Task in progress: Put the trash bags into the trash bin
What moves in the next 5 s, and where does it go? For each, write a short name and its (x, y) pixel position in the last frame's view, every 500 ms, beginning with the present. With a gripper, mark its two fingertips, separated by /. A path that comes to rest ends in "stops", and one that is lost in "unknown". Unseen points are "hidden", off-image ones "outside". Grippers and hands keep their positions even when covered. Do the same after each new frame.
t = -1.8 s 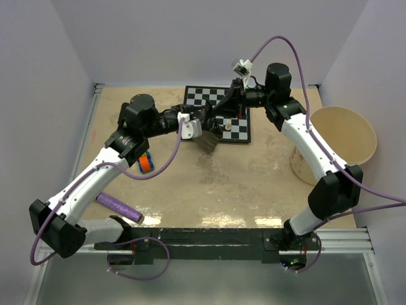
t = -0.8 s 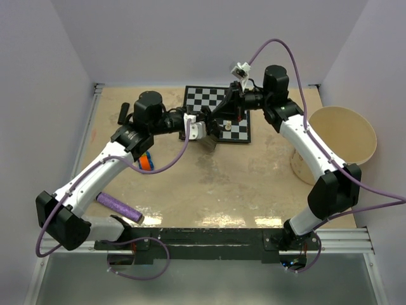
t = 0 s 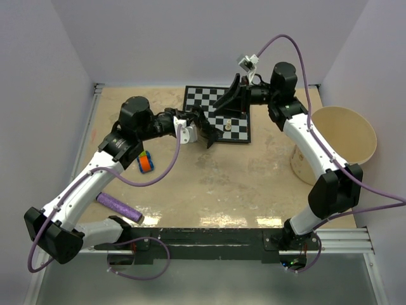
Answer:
black trash bag: (206, 127) (207, 128) (207, 127) (205, 128) (204, 128) (205, 126) (204, 125) (204, 122) (202, 118) stops
robot's left gripper: (198, 113)/(198, 113) (200, 116)/(200, 116) (197, 113)/(197, 113) (194, 115)/(194, 115) (195, 114)/(195, 114) (195, 112)/(195, 112) (192, 115)/(192, 115) (188, 102)/(195, 120) (197, 94)/(208, 106) (202, 91)/(207, 95) (200, 90)/(200, 90)
robot's right gripper: (213, 113)/(212, 106) (202, 114)/(202, 111) (206, 107)/(206, 107) (212, 102)/(214, 97) (204, 111)/(205, 105) (202, 111)/(202, 111) (211, 106)/(211, 106) (217, 96)/(217, 96) (213, 92)/(213, 92) stops

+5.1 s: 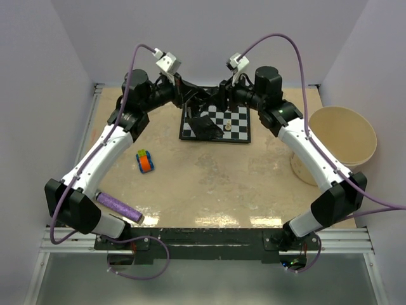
robot's left gripper: (199, 88)/(199, 88) (196, 89)/(196, 89) (195, 88)/(195, 88) (186, 90)/(186, 90) (187, 96)/(191, 101) (190, 89)/(196, 99) (183, 77)/(192, 96) (198, 94)/(200, 103) (192, 92)/(194, 99) (195, 100)/(195, 100) (188, 96)/(188, 96)
robot's right gripper: (208, 99)/(216, 93) (197, 101)/(207, 94) (198, 88)/(208, 83) (205, 86)/(209, 84) (208, 92)/(208, 92) (201, 90)/(201, 90) (204, 92)/(204, 92) (201, 95)/(201, 95) (201, 94)/(201, 94) (197, 100)/(202, 93) (198, 103)/(199, 102)

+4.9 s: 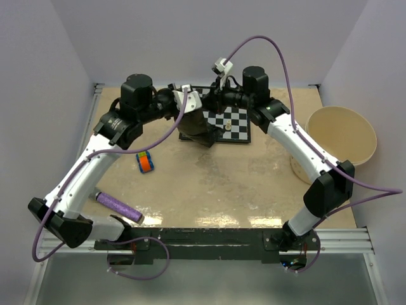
black trash bag: (198, 123) (200, 123) (195, 121) (195, 113) (197, 111) (199, 109) (201, 110) (203, 112) (208, 117) (203, 120) (201, 122)
robot's left gripper: (188, 96)/(188, 96) (183, 101)/(183, 101) (179, 92)/(179, 92) (177, 88)/(177, 88) (167, 91)/(167, 91) (166, 90)/(169, 93) (173, 87)/(181, 99) (181, 83)/(188, 99) (191, 100)/(191, 100) (185, 97)/(185, 97) (185, 97)/(185, 97)
robot's right gripper: (198, 103)/(199, 102) (205, 99)/(205, 99) (203, 107)/(212, 93) (190, 110)/(193, 101) (197, 102)/(197, 102) (202, 105)/(202, 105) (204, 106)/(204, 106) (203, 110)/(203, 110) (204, 111)/(208, 99) (194, 102)/(197, 89) (188, 109)/(191, 95)

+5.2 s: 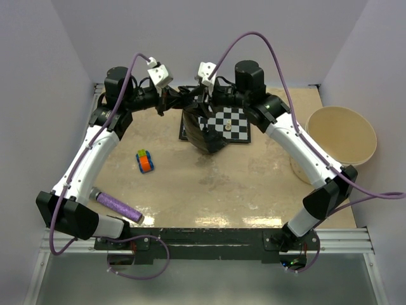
black trash bag: (200, 123) (200, 123) (199, 121) (198, 113) (199, 121) (200, 120) (199, 118) (193, 113) (191, 111) (191, 105) (196, 103)
robot's left gripper: (185, 97)/(185, 97) (185, 99)/(185, 99) (179, 95)/(179, 95) (173, 91)/(173, 91) (176, 85)/(183, 96) (183, 86)/(188, 99) (184, 85)/(184, 85) (172, 79)/(172, 79) (172, 81)/(172, 81) (167, 88)/(167, 88) (163, 82)/(175, 93)
robot's right gripper: (186, 108)/(189, 94) (183, 100)/(184, 97) (191, 95)/(191, 95) (201, 95)/(202, 94) (194, 98)/(194, 98) (193, 94)/(193, 94) (203, 89)/(204, 88) (196, 96)/(209, 80) (176, 85)/(188, 74) (188, 75)/(188, 75) (198, 71)/(198, 71)

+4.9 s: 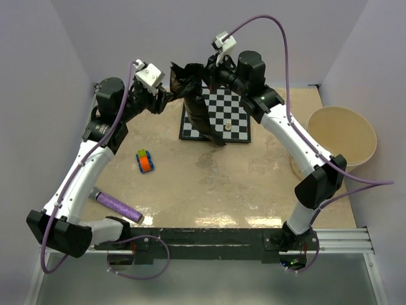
black trash bag: (196, 102) (196, 106) (196, 114) (197, 120) (197, 122) (196, 119) (191, 116) (184, 114) (182, 113) (180, 111) (177, 103)
robot's left gripper: (162, 84)/(173, 93) (174, 73)/(185, 82) (177, 83)/(177, 83) (184, 92)/(184, 92) (185, 94)/(185, 94) (183, 93)/(183, 93) (166, 82)/(166, 82) (163, 80)/(163, 80) (165, 79)/(165, 79) (170, 79)/(170, 79) (148, 61)/(168, 72)
robot's right gripper: (197, 71)/(197, 71) (198, 76)/(198, 76) (201, 88)/(206, 84) (197, 103)/(201, 82) (191, 101)/(193, 87) (190, 93)/(190, 93) (224, 73)/(224, 73) (210, 81)/(223, 61) (169, 92)/(177, 74) (171, 90)/(173, 85) (174, 91)/(174, 91)

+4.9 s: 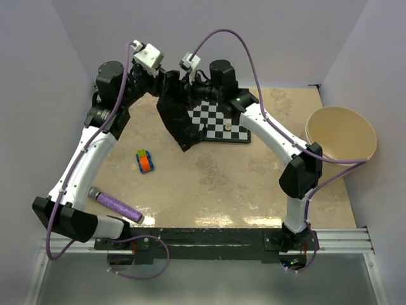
black trash bag: (178, 111) (175, 78) (194, 71) (202, 77) (204, 74) (206, 70) (210, 75) (215, 94) (213, 94) (211, 92) (209, 90)
robot's left gripper: (160, 65)/(172, 74) (151, 71)/(155, 74) (185, 80)/(195, 82) (192, 69)/(199, 70) (201, 70)/(201, 70) (181, 72)/(181, 72) (175, 79)/(175, 79) (168, 82)/(178, 90) (218, 109)/(225, 132) (214, 97)/(220, 113) (214, 108)/(214, 108)
robot's right gripper: (173, 97)/(173, 97) (181, 64)/(181, 64) (200, 66)/(200, 66) (204, 69)/(204, 69) (206, 70)/(206, 70) (231, 67)/(231, 67) (244, 72)/(244, 72) (242, 75)/(242, 75) (236, 70)/(236, 70) stops

